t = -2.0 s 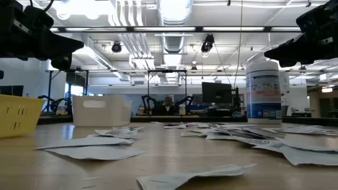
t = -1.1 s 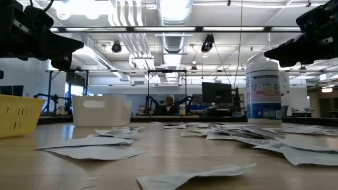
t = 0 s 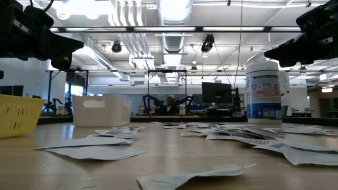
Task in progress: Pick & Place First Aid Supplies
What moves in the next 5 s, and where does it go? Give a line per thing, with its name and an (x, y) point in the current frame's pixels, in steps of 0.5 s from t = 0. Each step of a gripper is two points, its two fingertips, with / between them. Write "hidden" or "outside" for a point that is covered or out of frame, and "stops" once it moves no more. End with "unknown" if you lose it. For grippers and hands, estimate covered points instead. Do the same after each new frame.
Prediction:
robot's right gripper: (265, 55)/(264, 55) (265, 55)/(264, 55) (265, 55)/(264, 56) (265, 55)/(264, 56) (265, 55)/(264, 56) (265, 55)/(264, 56) (265, 55)/(264, 56) (265, 55)/(264, 55) (265, 55)/(264, 56) (263, 38)/(262, 39) (264, 11)/(261, 16)

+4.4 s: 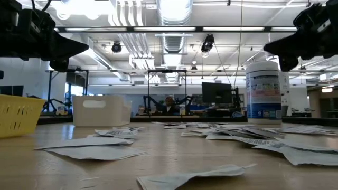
robot's left gripper: (88, 55)/(88, 55) (88, 55)/(88, 55) (88, 31)/(88, 31) (95, 38)/(95, 38) (105, 49)/(105, 49) (107, 39)/(107, 39) (108, 34)/(108, 34) (110, 34)/(110, 34) (111, 35)/(111, 35) stops
robot's right gripper: (264, 47)/(263, 49) (264, 16)/(262, 19) (252, 7)/(250, 18) (254, 57)/(259, 65) (268, 89)/(277, 95) (260, 103)/(270, 110) (258, 114)/(267, 119) (252, 121)/(263, 126) (248, 123)/(259, 129) (246, 127)/(256, 132) (251, 129)/(255, 132)

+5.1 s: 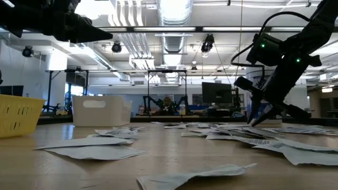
small white first aid packet: (234, 126) (233, 126) (231, 123) (228, 116) (230, 108) (217, 86) (197, 83) (169, 76) (142, 69) (133, 63) (132, 62)
robot's left gripper: (111, 36)/(111, 36) (112, 36)/(112, 36) (112, 35)/(112, 35) (113, 34)/(113, 34) (117, 40)/(117, 39) (119, 44)/(120, 42) (116, 52)/(117, 49) (110, 61)/(111, 59) (111, 59)/(111, 57) (118, 50)/(118, 46) (128, 52)/(128, 48)
robot's right gripper: (251, 130)/(255, 132) (250, 130)/(251, 130) (243, 118)/(243, 118) (238, 104)/(238, 104) (238, 94)/(238, 94) (226, 73)/(226, 73) (205, 70)/(205, 70) (178, 62)/(178, 62) (150, 56)/(150, 56) (143, 47)/(143, 47) (142, 46)/(142, 46)

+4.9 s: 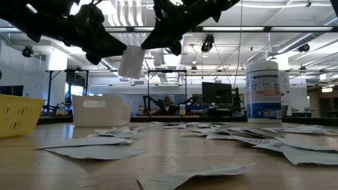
small white first aid packet: (132, 62) (132, 62) (131, 63) (125, 71) (117, 77) (114, 77) (111, 72) (107, 97) hidden hidden hidden
robot's left gripper: (126, 52)/(126, 48) (128, 51)/(128, 50) (128, 51)/(128, 51) (121, 60)/(121, 60) (114, 69)/(114, 69) (113, 68)/(113, 68) (110, 65)/(110, 65) (107, 89)/(107, 89) (107, 99)/(107, 99) (108, 97)/(105, 101) (118, 75)/(116, 78)
robot's right gripper: (142, 46)/(142, 46) (143, 47)/(143, 47) (146, 50)/(146, 51) (163, 29)/(165, 35) (193, 32)/(194, 36) (201, 27)/(202, 31) (204, 33)/(204, 36) stops

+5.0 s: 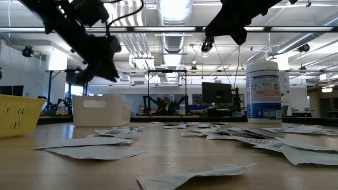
robot's left gripper: (118, 75)/(116, 78) (130, 52)/(129, 53) (141, 53)/(139, 52) (127, 80)/(126, 78) (120, 105)/(119, 105) (118, 119)/(118, 119) (117, 127)/(117, 127) (125, 125)/(125, 125) (123, 126)/(123, 126) (129, 111)/(129, 111) (103, 98)/(103, 98)
robot's right gripper: (205, 32)/(206, 35) (216, 32)/(216, 35) (224, 51)/(225, 54) (218, 54)/(218, 57) (213, 50)/(213, 53) (209, 56)/(210, 59) (188, 80)/(189, 82) (174, 99)/(176, 101) (161, 103)/(163, 105) (163, 108)/(165, 110) (164, 108)/(166, 110)

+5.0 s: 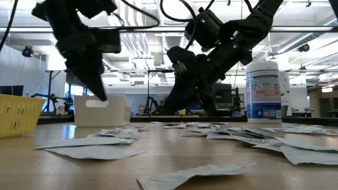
robot's left gripper: (103, 98)/(103, 98) (104, 103)/(104, 103) (101, 104)/(101, 104) (98, 103)/(98, 103) (110, 78)/(110, 78) (119, 95)/(119, 95) (123, 110)/(123, 110) (121, 121)/(121, 121) (117, 125)/(117, 125) (114, 128)/(114, 128) (114, 128)/(114, 128)
robot's right gripper: (164, 108)/(166, 110) (164, 108)/(166, 110) (164, 108)/(166, 110) (164, 108)/(166, 110) (163, 107)/(165, 109) (159, 101)/(161, 104) (158, 101)/(160, 104) (159, 102)/(161, 104) (151, 118)/(154, 120) (144, 115)/(147, 117) (144, 112)/(153, 117)

